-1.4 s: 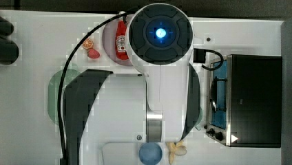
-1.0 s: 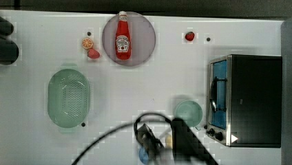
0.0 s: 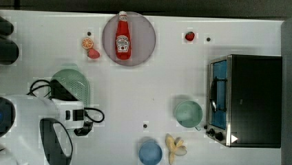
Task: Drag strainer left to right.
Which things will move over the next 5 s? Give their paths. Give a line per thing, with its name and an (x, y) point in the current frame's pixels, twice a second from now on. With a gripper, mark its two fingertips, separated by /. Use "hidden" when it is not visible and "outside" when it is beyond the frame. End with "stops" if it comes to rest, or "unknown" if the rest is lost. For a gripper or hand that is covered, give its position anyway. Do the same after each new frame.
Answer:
green oval strainer: (69, 98) (69, 98) (69, 98) (69, 98) (71, 99) (77, 99) (91, 99) (109, 99) (123, 98) (138, 96) (153, 98)
gripper: (86, 123)/(68, 106) (64, 122)/(54, 102) (72, 112)/(69, 93) (82, 113)/(80, 95) (87, 109)/(87, 91) (92, 108)/(93, 90) (104, 107)/(105, 89) (126, 106)/(127, 88) (136, 104)/(137, 86) (150, 102)/(150, 84) (168, 107)/(169, 89)

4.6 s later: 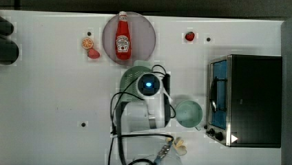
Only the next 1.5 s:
green oval strainer: (141, 96) (155, 98) (160, 99) (159, 99)
gripper: (153, 103)/(153, 84) (169, 107)/(169, 89) (172, 106)/(171, 87) (171, 108)/(165, 90)

